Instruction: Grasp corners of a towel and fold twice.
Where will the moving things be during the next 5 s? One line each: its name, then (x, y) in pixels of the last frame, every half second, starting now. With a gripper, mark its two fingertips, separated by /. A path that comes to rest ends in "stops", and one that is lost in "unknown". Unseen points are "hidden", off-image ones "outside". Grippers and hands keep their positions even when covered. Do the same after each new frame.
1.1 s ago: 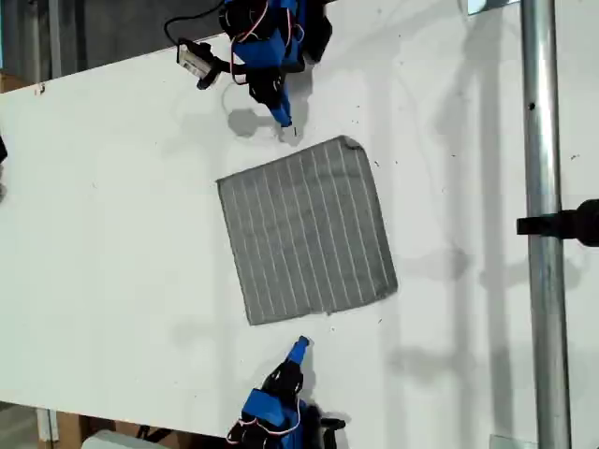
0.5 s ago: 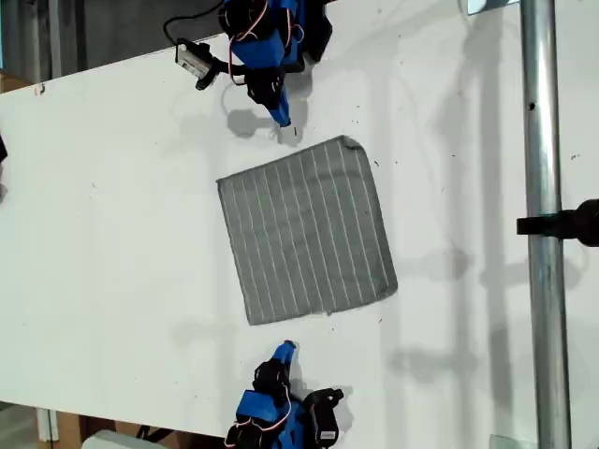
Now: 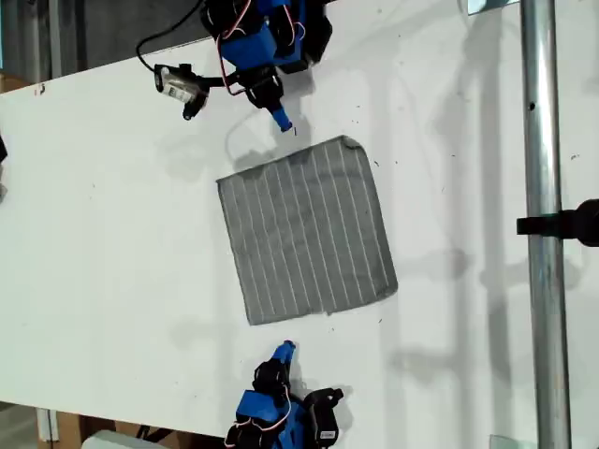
robot's left gripper: (290, 339)/(290, 339) (290, 339)/(290, 339) (290, 339)/(290, 339) (290, 339)/(290, 339) (288, 334)/(288, 334) (311, 320)/(311, 320) (359, 281)/(349, 297) (370, 276)/(357, 294) (374, 277)/(365, 291) (375, 280)/(374, 281) (387, 296)/(386, 296)
robot's right gripper: (283, 124)/(283, 124) (309, 131)/(334, 148) (321, 134)/(350, 152) (325, 144)/(335, 152) (325, 151)/(325, 152) (324, 154)/(324, 154) (324, 154)/(324, 155) (324, 154)/(324, 155) (325, 154)/(325, 154) (325, 153)/(325, 153) (355, 156)/(356, 157)

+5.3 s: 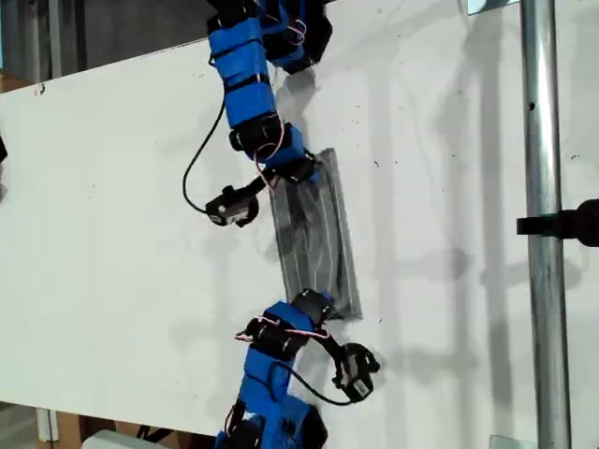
gray striped towel: (316, 238) (279, 238) (291, 238) (294, 239) (293, 239) (293, 238) (293, 213) (293, 195) (294, 203) (294, 208) (294, 208)
robot's left gripper: (332, 294)/(332, 294) (270, 293)/(270, 293) (296, 300)/(296, 301) (290, 316)/(282, 339) (295, 339)/(293, 343) (299, 337)/(298, 341) stops
robot's right gripper: (304, 172)/(305, 172) (239, 176)/(239, 176) (283, 173)/(283, 173) (272, 144)/(285, 168) (276, 106)/(275, 135) (275, 134)/(274, 168) (277, 180)/(275, 198) (278, 109)/(278, 110) (274, 179)/(274, 180) (261, 213)/(259, 226) (256, 146)/(256, 147)

